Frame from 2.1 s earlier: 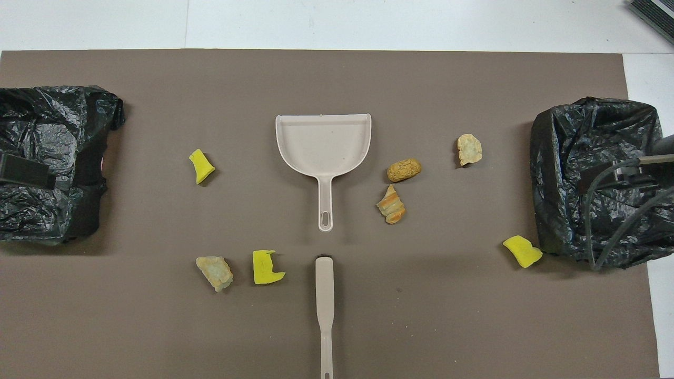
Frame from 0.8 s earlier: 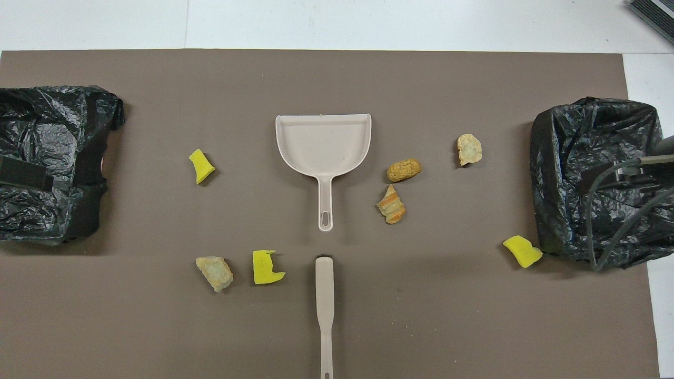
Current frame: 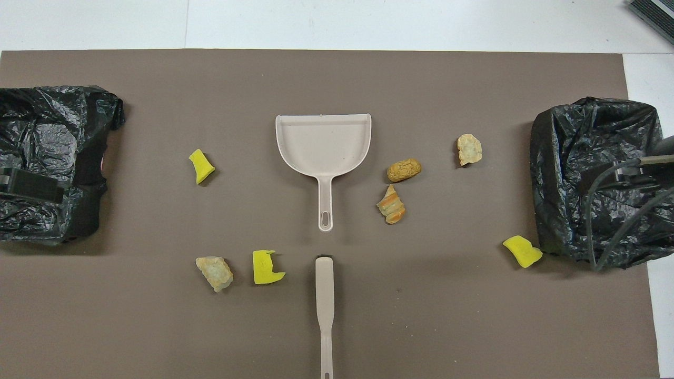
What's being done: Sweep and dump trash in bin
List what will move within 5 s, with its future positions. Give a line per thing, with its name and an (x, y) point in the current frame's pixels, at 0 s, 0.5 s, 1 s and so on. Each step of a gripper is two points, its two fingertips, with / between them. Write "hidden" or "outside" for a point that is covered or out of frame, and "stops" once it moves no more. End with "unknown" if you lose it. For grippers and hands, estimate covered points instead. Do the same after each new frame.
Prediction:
beige dustpan: (324, 156) (324, 156) (324, 156) (324, 156) (324, 156) (324, 156) (325, 156) (327, 155) (328, 151) (344, 159) (369, 186)
beige hand brush: (325, 318) (325, 318) (325, 318) (325, 318) (325, 318) (325, 318) (321, 318) (283, 319) (232, 311) (209, 308) (212, 303)
robot's left gripper: (82, 212)/(18, 204) (199, 270)/(144, 259) (280, 309)/(233, 300) (331, 346)/(290, 338) (339, 356)/(307, 351) (336, 360)/(316, 358) (324, 367)/(312, 366) (291, 364)/(278, 365) (241, 349)/(227, 353) (216, 342)/(204, 349) (233, 328)/(222, 335)
robot's right gripper: (638, 185)/(581, 187) (613, 185)/(559, 188) (554, 167)/(504, 171) (483, 156)/(437, 161) (417, 168)/(373, 169) (360, 186)/(320, 184) (343, 196)/(311, 195) (338, 199)/(323, 199) (337, 195)/(323, 195) (394, 190)/(381, 198) (422, 198)/(415, 210)

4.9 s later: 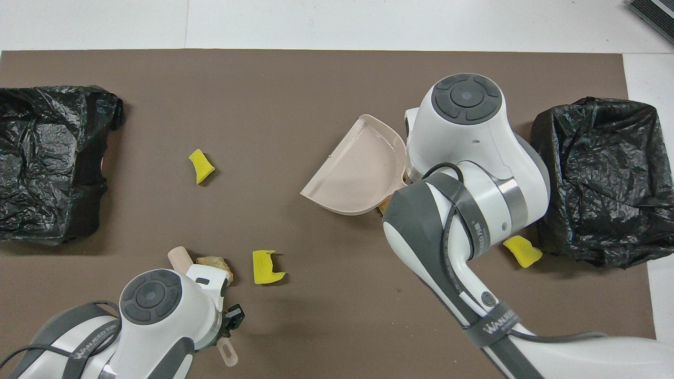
beige dustpan: (370, 177) (369, 207) (374, 247) (370, 250) (359, 252) (351, 253) stops
beige hand brush: (203, 304) (233, 300) (237, 304) (241, 304) (287, 294) (317, 283) (301, 271) (264, 246) (159, 191) (168, 205) (240, 248)
yellow L-shaped sponge scrap: (266, 268) (273, 268) (277, 269) (280, 270) (321, 263) (352, 258) stops
small yellow sponge scrap: (201, 166) (201, 166) (201, 166) (201, 166) (201, 166) (201, 166) (201, 166) (201, 166) (201, 166) (208, 171) (271, 207)
pale striped bread piece: (215, 273) (244, 265) (249, 265) (253, 265) (299, 258) (330, 254) (315, 260) (281, 263) (278, 263) (278, 263) (289, 274)
robot's left gripper: (225, 332)/(213, 339) (250, 331)/(239, 335) (252, 336)/(240, 340) (270, 331)/(259, 335) (324, 324)/(312, 327) (330, 319)/(317, 322) (275, 281)/(263, 283) (182, 238)/(170, 239) (137, 219)/(125, 218) (159, 239)/(148, 237) (234, 279)/(223, 276)
robot's right gripper: (421, 194)/(412, 206) (424, 217)/(419, 231) (427, 240)/(427, 255) (418, 238)/(419, 252) (406, 238)/(407, 252) (405, 238)/(406, 252) stops

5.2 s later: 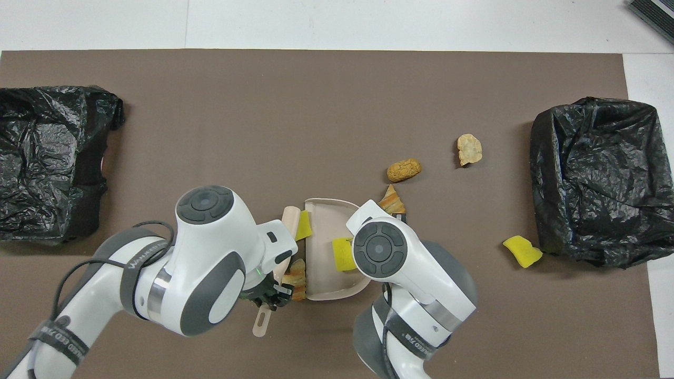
beige dustpan: (347, 248) (345, 248) (343, 246) (343, 244) (343, 244) (348, 236) (369, 219) (419, 204) (493, 194) (556, 197) (609, 191)
beige hand brush: (276, 270) (296, 280) (284, 280) (279, 313) (313, 297) (311, 300) (308, 323) (315, 345) (315, 348) stops
yellow L-shaped sponge scrap: (347, 255) (347, 260) (347, 257) (347, 253) (350, 248) (355, 240) (379, 222) (431, 205) (503, 194) (566, 196) (619, 192)
small yellow sponge scrap: (303, 225) (344, 230) (343, 229) (343, 225) (343, 221) (349, 213) (371, 195) (419, 179) (488, 168) (549, 170) (604, 164)
pale striped bread piece: (295, 279) (306, 278) (302, 279) (313, 277) (340, 272) (344, 263) (363, 250) (416, 237) (491, 228) (555, 230) (607, 224)
robot's left gripper: (271, 302)/(259, 299) (296, 306)/(283, 305) (279, 335)/(265, 339) (292, 344)/(280, 349) (331, 328)/(319, 332) (323, 338)/(310, 341) (317, 369)/(305, 371) outside outside outside (334, 371)/(303, 374)
robot's right gripper: (401, 240)/(402, 254) (400, 238)/(400, 252) (398, 236)/(398, 250) (398, 236)/(398, 249) (398, 236)/(398, 249) (404, 228)/(403, 242) (425, 215)/(424, 229) (479, 192)/(479, 208) (579, 173)/(583, 189) outside outside

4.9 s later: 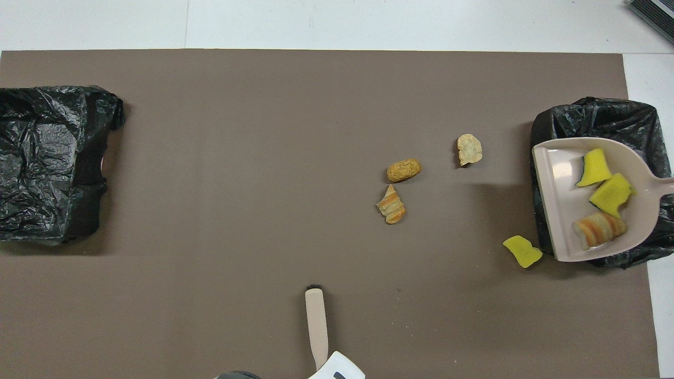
beige dustpan: (599, 195) (663, 168) (673, 165) (673, 161) (673, 165) (673, 170) (673, 173) (673, 163) (673, 153) (673, 144) (660, 156)
yellow L-shaped sponge scrap: (611, 195) (663, 174) (655, 168) (660, 167) (658, 178) (657, 186) (656, 184) (673, 174) (668, 169) (646, 168) (640, 168)
small yellow sponge scrap: (594, 168) (652, 143) (632, 143) (638, 142) (634, 175) (631, 198) (631, 197) (631, 197) (631, 197) (631, 197) hidden
pale striped bread piece: (599, 228) (640, 203) (591, 206) (575, 208) stops
robot's left gripper: (334, 378)/outside (306, 295)/(264, 297) (228, 225)/(179, 228) (155, 197)/(99, 199) (78, 203)/(14, 200) (71, 201)/(6, 198) (60, 199)/outside stops

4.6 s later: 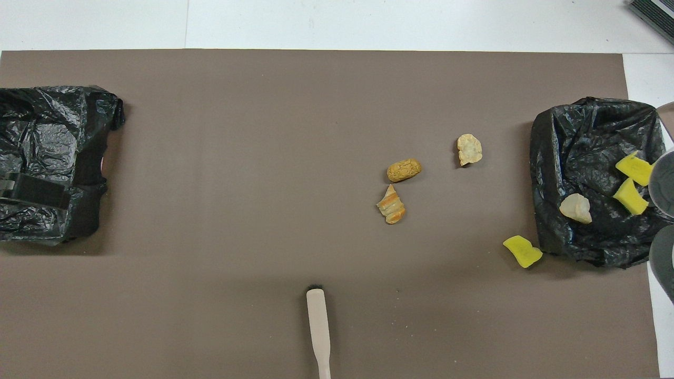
beige dustpan: (673, 142) (654, 161) (625, 176) (559, 176) (477, 175) (399, 174) (339, 169) (327, 160) stops
robot's left gripper: (62, 200)/outside (62, 200)/outside (62, 200)/outside (61, 200)/outside (61, 201)/outside (61, 201)/outside (61, 201)/outside (62, 201)/outside (63, 201)/outside (63, 201)/outside (76, 179)/(10, 174)
robot's right gripper: outside outside outside (634, 209)/(625, 223) (523, 231)/(509, 238) (425, 228)/(410, 232) (352, 220)/(338, 222) (333, 210)/(320, 210) (343, 207)/(317, 205) (333, 239)/(292, 242) (332, 305)/(290, 310)

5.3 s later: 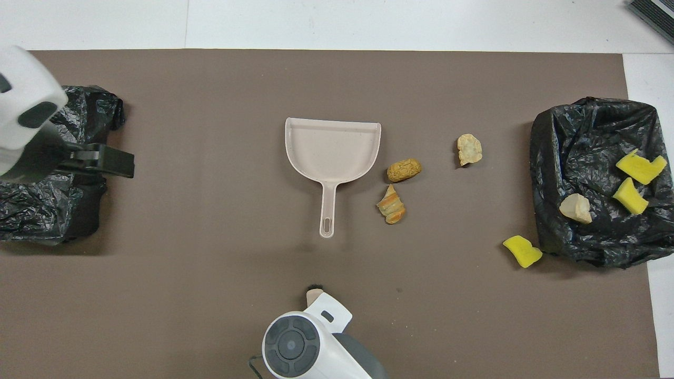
beige dustpan: (332, 161) (332, 161) (332, 161) (332, 161) (332, 161) (332, 161) (325, 164) (315, 168) (301, 173) (283, 180) (284, 186)
beige hand brush: (321, 347) (321, 347) (321, 347) (326, 347) (349, 334) (404, 287) (464, 264) (515, 260) (543, 278) (553, 300) (541, 293)
robot's left gripper: (130, 169)/(68, 166) (215, 169)/(162, 165) (262, 175)/(215, 174) (302, 179)/(260, 180) (324, 192)/(284, 193) (337, 196)/(299, 199) (329, 201)/(308, 202) (314, 208)/(301, 206) (281, 216)/(268, 210) (245, 210)/(236, 200) (236, 203)/(232, 190)
robot's right gripper: (334, 344)/(293, 350) (336, 372)/(299, 375) outside outside (350, 375)/(339, 376) (413, 321)/(400, 320) (482, 271)/(469, 270) (534, 270)/(521, 269) (551, 314)/(538, 312) (565, 337)/(552, 334) (534, 318)/(522, 316)

